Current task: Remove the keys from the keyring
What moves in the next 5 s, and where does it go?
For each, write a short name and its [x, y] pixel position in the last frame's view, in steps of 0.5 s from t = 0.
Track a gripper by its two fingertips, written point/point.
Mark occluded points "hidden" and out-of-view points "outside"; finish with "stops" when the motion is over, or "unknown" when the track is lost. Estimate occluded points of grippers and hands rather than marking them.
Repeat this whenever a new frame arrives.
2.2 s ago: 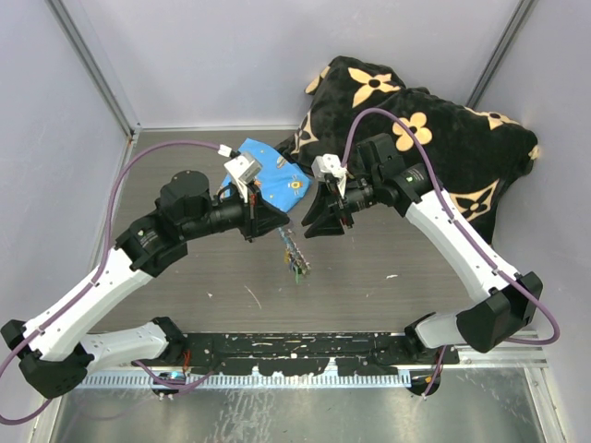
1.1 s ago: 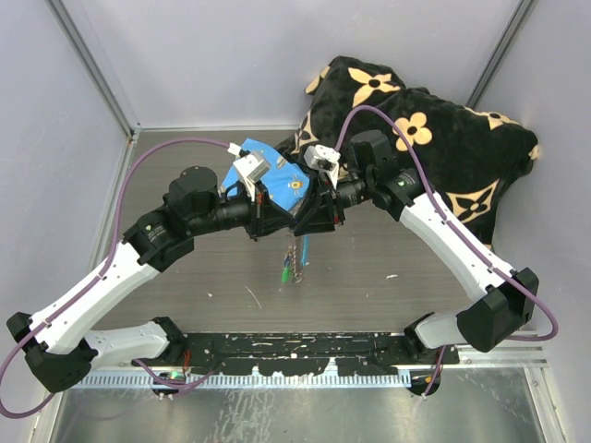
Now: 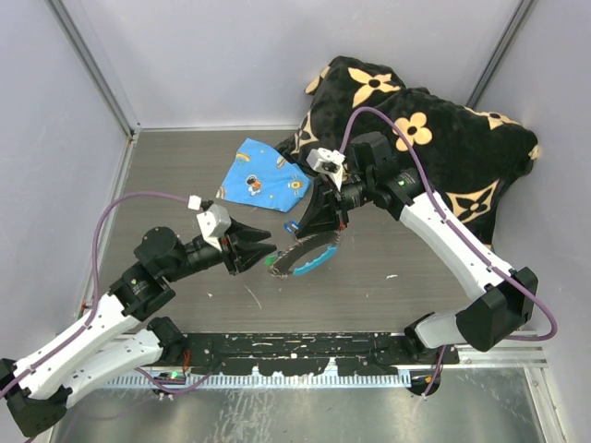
robot's left gripper: [271, 234]/[276, 245] [288, 244]/[288, 245] [289, 242]/[289, 245] [289, 237]/[290, 240] [295, 240]/[296, 243] [296, 241]/[297, 245] [298, 242]/[299, 247] [299, 242]/[300, 248] [300, 243]/[301, 249] stops

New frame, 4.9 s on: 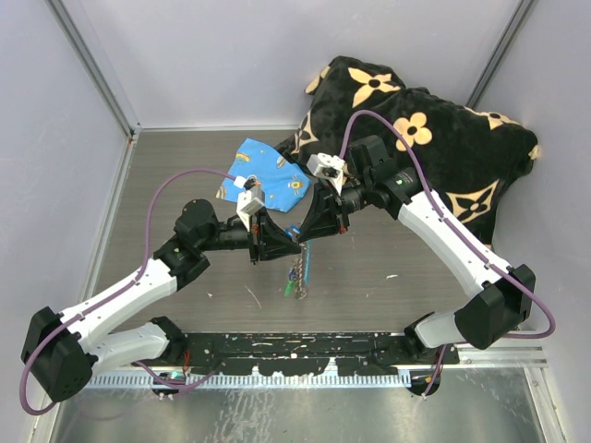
large keyring with blue grip and keys: [301, 257] [298, 256] [295, 257] [286, 254] [281, 253] [283, 255] stops
robot's left gripper: [301, 247]/[302, 249] [299, 245]/[299, 246] [293, 244]/[293, 245] [286, 234]/[287, 235] [274, 240]/[275, 241] [278, 241]/[279, 242] [279, 243]/[279, 244] [278, 244]/[279, 245] [279, 247]/[279, 248] stops
robot's right gripper: [297, 237]/[297, 237] [302, 233]/[302, 233] [318, 241]/[312, 221] [309, 236]/[305, 223] [287, 235]/[283, 224] [283, 241]/[279, 233] [282, 245]/[278, 238] [281, 246]/[278, 237] [283, 246]/[278, 235] [287, 249]/[282, 238] [292, 245]/[288, 234]

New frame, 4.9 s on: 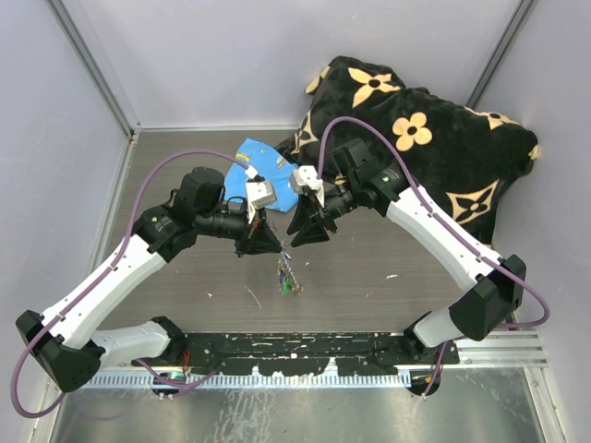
large keyring with blue grip and keys: [284, 258] [285, 258] [286, 260] [287, 260] [288, 255] [290, 254] [290, 254] [291, 255] [291, 254] [294, 242] [292, 240]
robot's left gripper: [281, 248]/[282, 249] [283, 248]/[283, 250] [284, 249]/[284, 251] [285, 251]/[285, 252] [287, 246]/[287, 247] [287, 243]/[288, 244] [288, 243]/[288, 244] [287, 242]/[288, 243] [286, 241]/[287, 242] [282, 233]/[286, 243] [275, 222]/[283, 233]
robot's right gripper: [291, 244]/[287, 233] [290, 249]/[285, 237] [286, 241]/[285, 239] [293, 223]/[292, 215] [295, 242]/[292, 235] [292, 246]/[290, 238] [289, 245]/[288, 240] [288, 243]/[288, 240] [288, 241]/[288, 241] [292, 233]/[292, 233] [295, 229]/[295, 229]

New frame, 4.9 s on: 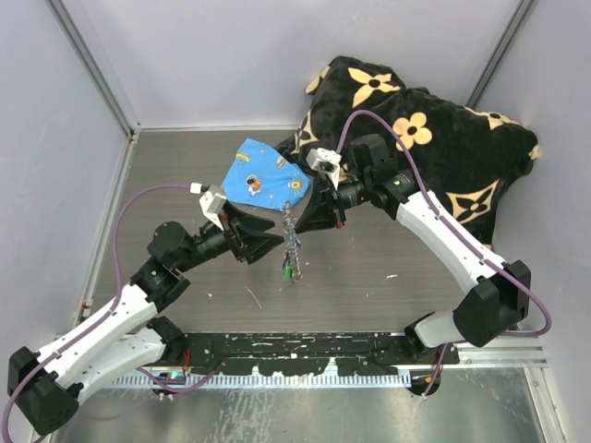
robot's left gripper: [274, 223]/[283, 236] [280, 214]/[284, 219] [276, 217]/[280, 224] [285, 223]/[288, 228] [288, 224]/[290, 227] [291, 222]/[293, 224] [292, 227]/[292, 228] [286, 231]/[286, 232] [283, 241]/[284, 242] [288, 239]/[288, 240] [290, 238]/[290, 238]
robot's right gripper: [295, 229]/[295, 229] [294, 226]/[294, 226] [295, 224]/[295, 224] [295, 223]/[295, 223] [295, 223]/[295, 223] [295, 223]/[295, 223] [297, 228]/[295, 223] [307, 231]/[303, 216] [304, 232]/[301, 220] [295, 239]/[292, 229] [293, 242]/[290, 236]

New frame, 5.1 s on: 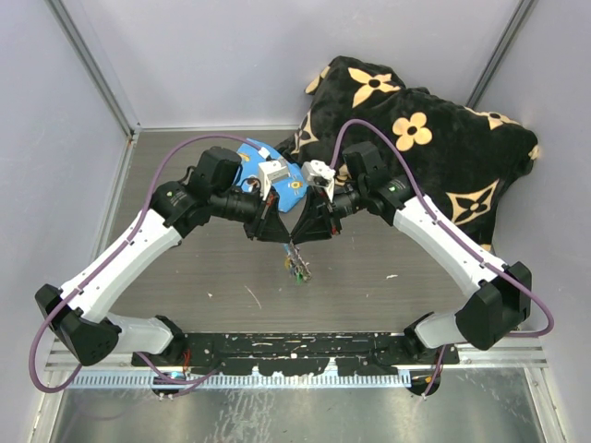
large keyring with blue grip and keys: [293, 252] [295, 251] [295, 235] stops
robot's left gripper: [290, 238]/[290, 239] [289, 235]/[292, 239] [276, 229]/[281, 237] [284, 218]/[286, 223] [289, 221]/[292, 226] [290, 225]/[293, 229] [294, 228]/[295, 231] stops
robot's right gripper: [292, 241]/[290, 237] [293, 235]/[293, 235] [297, 226]/[297, 226] stops

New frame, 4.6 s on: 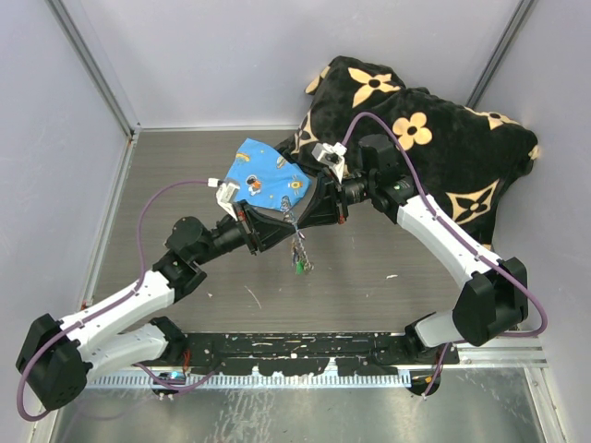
large keyring with blue grip and keys: [295, 234] [296, 236] [300, 244] [300, 246] [297, 239] [295, 230] [293, 220] [291, 222] [292, 219] stops
robot's left gripper: [294, 226]/[295, 228] [295, 227]/[296, 227] [294, 232]/[294, 233] [298, 235]/[298, 236] [297, 236]/[297, 237] [295, 229]/[297, 231] [274, 219]/[278, 224] [278, 203]/[280, 205] [281, 205]/[283, 206] [286, 208]/[288, 209] [289, 207]/[290, 207]
robot's right gripper: [297, 224]/[297, 224] [298, 225]/[298, 225] [301, 230]/[298, 221] [301, 237]/[297, 228] [299, 235]/[298, 232] [299, 230]/[299, 230] [296, 211]/[296, 211] [293, 207]/[293, 207] stops

